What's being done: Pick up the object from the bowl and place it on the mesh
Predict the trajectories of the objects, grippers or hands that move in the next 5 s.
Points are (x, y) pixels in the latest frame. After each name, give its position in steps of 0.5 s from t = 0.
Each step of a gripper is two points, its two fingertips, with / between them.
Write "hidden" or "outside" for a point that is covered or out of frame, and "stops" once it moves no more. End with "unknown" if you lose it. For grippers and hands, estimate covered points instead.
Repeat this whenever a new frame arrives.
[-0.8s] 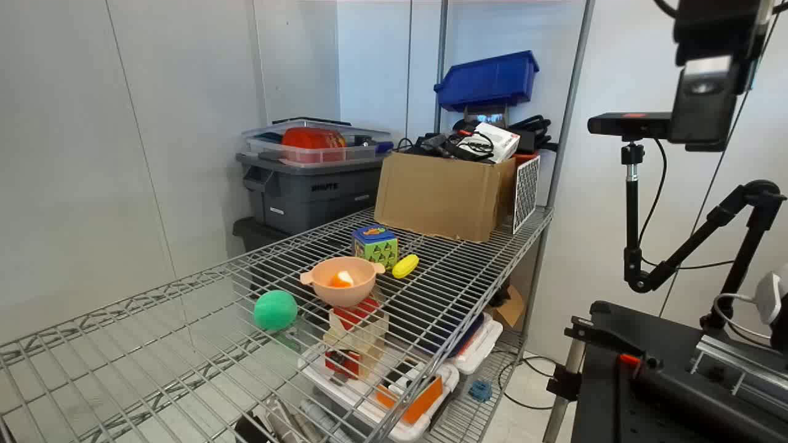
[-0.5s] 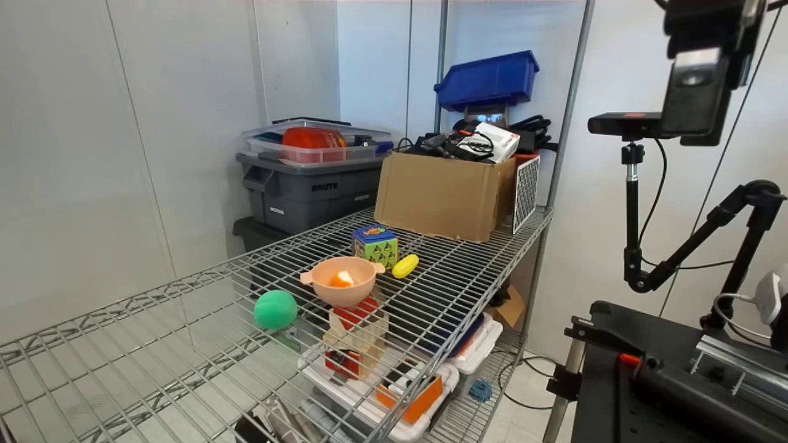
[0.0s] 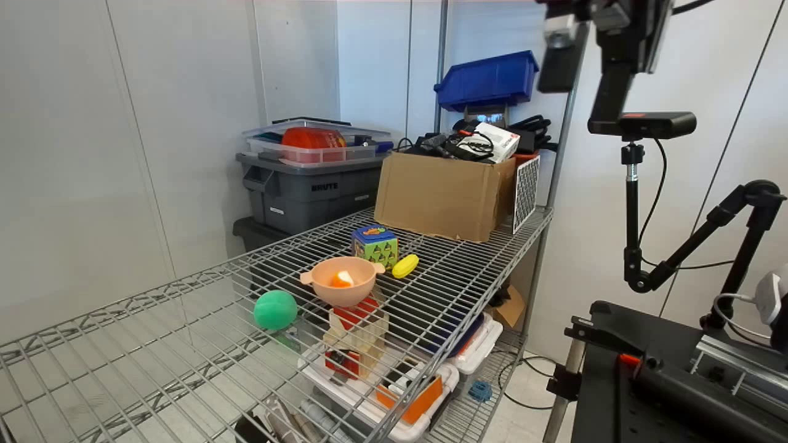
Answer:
orange and white sushi toy: (341, 281) (341, 281) (341, 281) (341, 281) (341, 281) (341, 281) (341, 281) (340, 279) (336, 278) (323, 274) (300, 261)
gripper: (602, 121)/(556, 95) (446, 131)/(376, 99) (355, 174)/(294, 149) (363, 215)/(319, 199) (354, 277)/(310, 267) (358, 265)/(316, 256) (363, 263)/(321, 255) (360, 277)/(327, 272) (357, 287)/(316, 282) (337, 291)/(318, 289) (312, 262)/(292, 262)

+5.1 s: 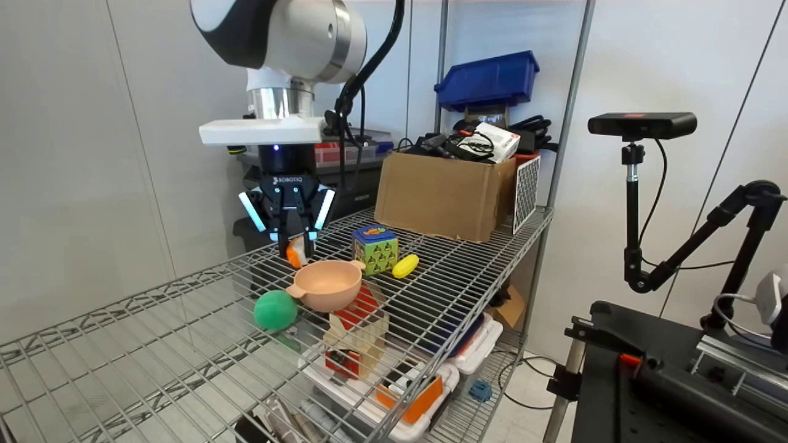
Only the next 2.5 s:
orange and white sushi toy: (295, 253) (321, 339) (345, 378) stops
gripper: (309, 255)/(288, 256) (337, 341)/(311, 348) (360, 378)/(336, 387) (371, 360)/(316, 378) (365, 335)/(303, 352) (373, 300)/(311, 313)

